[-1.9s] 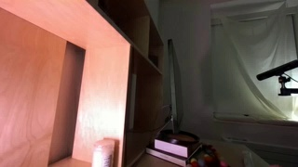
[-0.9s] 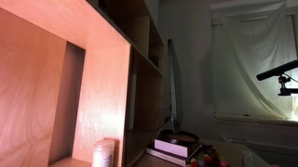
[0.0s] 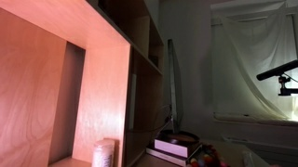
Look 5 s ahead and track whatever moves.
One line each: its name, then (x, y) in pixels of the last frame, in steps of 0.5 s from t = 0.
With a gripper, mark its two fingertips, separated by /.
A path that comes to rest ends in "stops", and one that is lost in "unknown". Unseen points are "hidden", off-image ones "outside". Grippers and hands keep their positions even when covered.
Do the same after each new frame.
gripper: outside outside outside outside outside (277, 81)/outside (253, 112)/outside (259, 133)/outside (239, 138)/outside (245, 140)/outside (253, 142)/(294, 158)

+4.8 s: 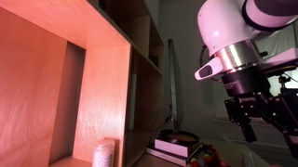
orange towel: hidden hidden hidden hidden hidden hidden hidden hidden (261, 162) (257, 146) (244, 132)
gripper: (252, 143)/(296, 157) (249, 137)/(294, 155) (249, 136)/(293, 154) (257, 145)/outside outside outside outside outside outside (257, 125)/(260, 126) (248, 89)/(251, 90)

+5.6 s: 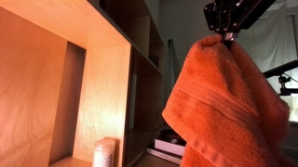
orange towel: (228, 114) (189, 104) (181, 97) (178, 109) (176, 121) (172, 135) (164, 155) stops
gripper: (219, 52)/(222, 53) (195, 31)/(196, 32) (178, 17)/(179, 17) (173, 42)/(174, 42) (164, 74)/(164, 75) (170, 83)/(171, 87) (176, 81)/(180, 91) (176, 81)/(180, 91) (176, 79)/(181, 93) (168, 83)/(176, 102) (182, 100)/(192, 121)

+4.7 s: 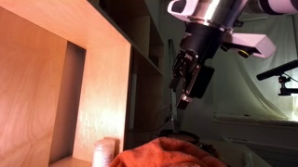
gripper: (171, 89)/(179, 107) (188, 106)/(200, 129) (196, 125)/(215, 150) (210, 152)/outside (218, 165)/outside (214, 160)/outside (204, 152)/outside (201, 164)/outside (195, 164)/outside (194, 165)/outside (183, 153)/(186, 156)

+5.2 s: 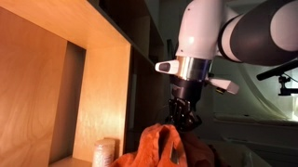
orange towel: (167, 149) (148, 139) (129, 128) (147, 145) (157, 155) stops
gripper: (175, 137)/(177, 140) (156, 107)/(157, 109) (141, 89)/(142, 91) (140, 89)/(142, 94) (143, 81)/(147, 91) (139, 88)/(150, 106) (151, 115)/(165, 135) (173, 139)/(193, 165) (190, 126)/(214, 154) (221, 121)/(252, 147) (225, 127)/(246, 149)

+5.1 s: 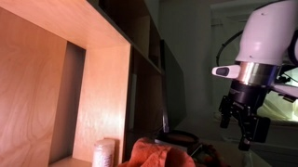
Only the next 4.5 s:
gripper: (223, 128)/(242, 149) (219, 135)/(230, 152) (222, 140)/(227, 155) (213, 135)/(214, 147) (203, 132)/(203, 143) (204, 132)/(203, 143) (205, 138)/(205, 149) (215, 154)/outside (221, 165)/outside outside

